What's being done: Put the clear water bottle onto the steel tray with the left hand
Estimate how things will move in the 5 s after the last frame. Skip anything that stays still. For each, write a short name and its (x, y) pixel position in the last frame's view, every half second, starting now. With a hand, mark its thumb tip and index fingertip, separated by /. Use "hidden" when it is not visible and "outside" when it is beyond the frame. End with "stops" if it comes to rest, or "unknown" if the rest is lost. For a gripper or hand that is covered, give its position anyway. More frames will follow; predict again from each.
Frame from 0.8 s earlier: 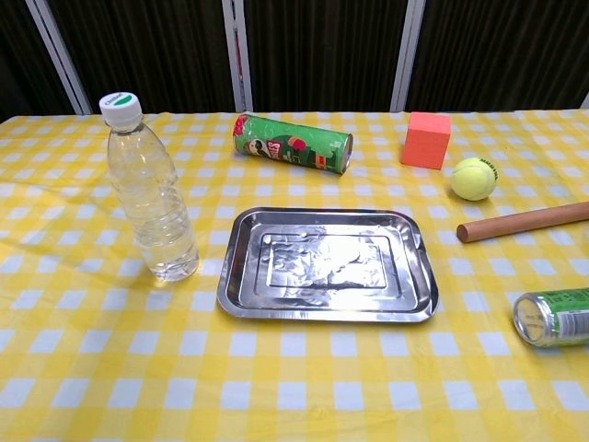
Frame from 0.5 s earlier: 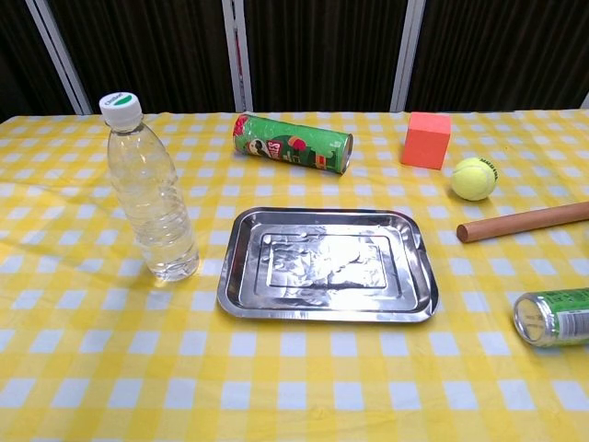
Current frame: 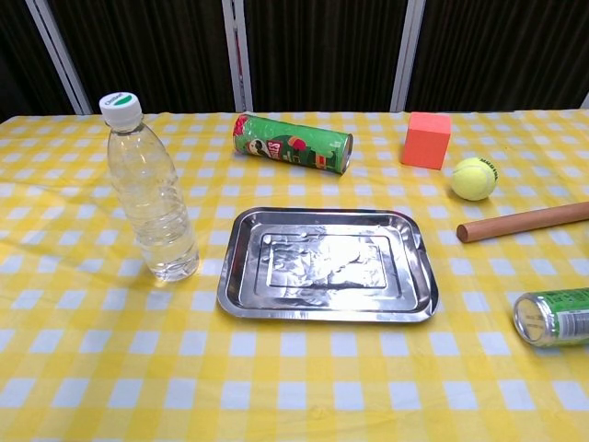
clear water bottle: (151, 192) (151, 192) (151, 192) (148, 181) (187, 155) (269, 87) (321, 25) (229, 81) (214, 103) (232, 20) (195, 50)
left robot hand: outside (9, 241)/(43, 157) (116, 239)/(129, 170) (167, 226)/(173, 178) (214, 202)/(221, 166) outside outside (257, 104)/(269, 83) (238, 135)/(250, 111) (248, 6)/(260, 0) (213, 60)/(226, 49)

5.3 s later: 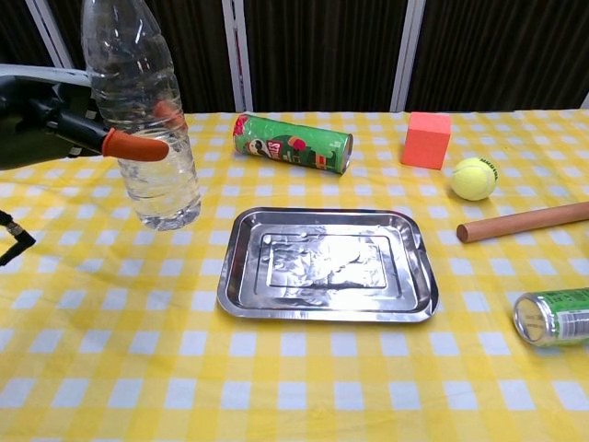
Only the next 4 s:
clear water bottle: (143, 103) (254, 112) (234, 102) (109, 93) (249, 148) (325, 184) (335, 193) (341, 191) (342, 191)
left robot hand: (168, 149)/(182, 122) (282, 160)/(290, 130) (263, 146)/(269, 116) (137, 135)/(153, 106) (275, 200)/(279, 167) (348, 231)/(343, 198) (333, 245)/(327, 193) (299, 256)/(295, 173) outside

